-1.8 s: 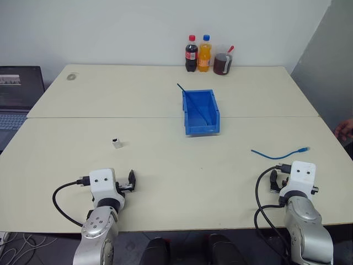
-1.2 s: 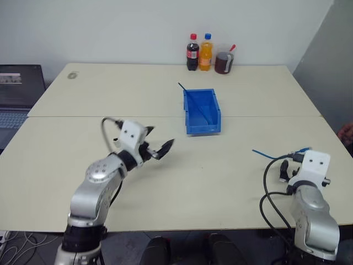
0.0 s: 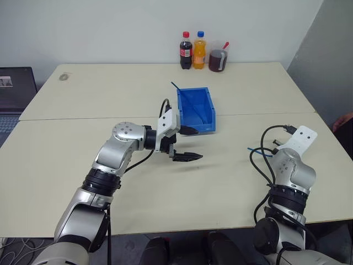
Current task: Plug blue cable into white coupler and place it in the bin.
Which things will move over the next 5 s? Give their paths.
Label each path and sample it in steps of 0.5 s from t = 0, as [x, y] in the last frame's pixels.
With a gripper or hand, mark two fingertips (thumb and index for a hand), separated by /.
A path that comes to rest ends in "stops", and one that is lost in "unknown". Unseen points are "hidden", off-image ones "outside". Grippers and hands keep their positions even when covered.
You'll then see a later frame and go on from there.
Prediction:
blue network cable: [276, 153] [271, 150] [223, 154] [190, 162] [190, 164] [190, 163] [188, 163] [186, 163] [196, 147] [212, 141] [212, 140]
white coupler: hidden [106, 146] [112, 143] [115, 142] [117, 141] [115, 141] stops
left gripper: [199, 132]/[203, 156] [175, 135]/[185, 155] [145, 175]/[165, 187] [127, 206]/[154, 210] [135, 181]/[156, 192] [161, 158]/[168, 177] [163, 166]/[164, 188] [158, 171]/[159, 177] [170, 167]/[172, 170] [184, 171]/[184, 173] [184, 173]/[185, 174]
right gripper: [288, 149]/[297, 155] [270, 139]/[274, 140] [213, 147]/[214, 147] [177, 161]/[179, 167] [192, 153]/[191, 172] [219, 162]/[215, 189] [226, 155]/[216, 178] [228, 155]/[218, 178] [219, 153]/[208, 171] [195, 158]/[189, 166] [189, 166]/[186, 170]
human hand: [335, 125]/[333, 131] [334, 122]/[332, 129] [335, 125]/[333, 132] [335, 128]/[333, 135] [339, 130]/[338, 137] [341, 129]/[339, 135] [341, 129]/[339, 135] [339, 128]/[336, 134] [341, 129]/[339, 135] [338, 127]/[336, 134] [339, 125]/[338, 133]

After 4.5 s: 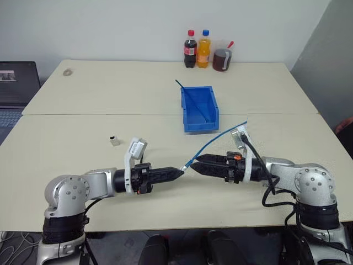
blue network cable: [212, 141] [212, 140] [215, 139] [221, 133] [227, 127] [230, 122] [233, 120] [237, 119] [231, 113] [221, 112] [215, 122]
white coupler: [114, 141] [114, 141] [114, 141] [115, 141] [116, 140] [118, 139] [120, 138] [121, 138] [153, 151] [186, 163] [188, 164]
left gripper: [184, 171]/[184, 173] [184, 173]/[185, 174] [173, 173]/[178, 174] [140, 168]/[157, 168] [108, 164]/[135, 163] [95, 150]/[127, 149] [102, 139]/[132, 137] [112, 136]/[130, 136] [153, 150]/[159, 153] [192, 162]/[193, 170] [193, 163]/[196, 172]
right gripper: [195, 158]/[189, 166] [189, 166]/[186, 170] [189, 165]/[188, 167] [194, 156]/[193, 158] [198, 148]/[197, 149] [201, 141]/[200, 143] [204, 139]/[203, 140] [207, 137]/[205, 139] [204, 135]/[202, 138] [197, 140]/[195, 143] [195, 147]/[194, 152]

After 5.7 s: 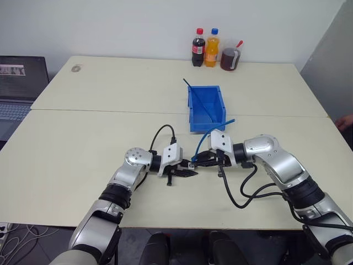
blue network cable: [207, 135] [206, 136] [208, 125] [226, 79] [200, 122] [204, 121] [195, 119] [193, 120] [192, 120] [190, 120] [205, 63]
white coupler: [191, 166] [191, 167] [191, 155] [195, 115] [196, 147] [199, 147] [191, 147] [190, 148] [189, 149] [184, 150] [194, 101]
left gripper: [195, 165]/[199, 173] [196, 165]/[200, 175] [191, 157]/[197, 171] [170, 131]/[185, 149] [163, 129]/[183, 143] [162, 140]/[179, 155] [161, 152]/[178, 169] [161, 152]/[178, 169] [163, 152]/[180, 168] [163, 151]/[180, 167] [167, 149]/[184, 166]
right gripper: [192, 158]/[192, 163] [192, 160]/[192, 164] [192, 148]/[191, 152] [202, 98]/[201, 100] [204, 99]/[204, 100] [214, 118]/[213, 120] [194, 151]/[192, 153] [183, 144]/[181, 146] [181, 145]/[180, 146] [183, 143]/[182, 145] [194, 93]/[193, 95]
human hand: [337, 123]/[338, 130] [335, 123]/[337, 131] [333, 126]/[337, 135] [341, 132]/[344, 141] outside outside outside outside outside outside [337, 134]/[341, 142]

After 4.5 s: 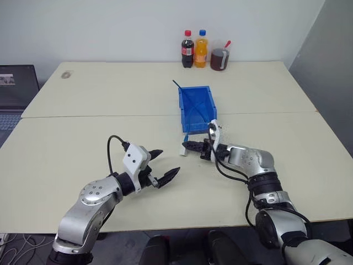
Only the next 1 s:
blue network cable: [190, 120] [205, 63] [201, 96]
white coupler: [184, 150] [194, 101] [189, 116]
right gripper: [183, 143]/[182, 145] [194, 93]/[193, 95] [194, 89]/[194, 91]
human hand: outside [337, 134]/[341, 142] [324, 112]/[328, 119]

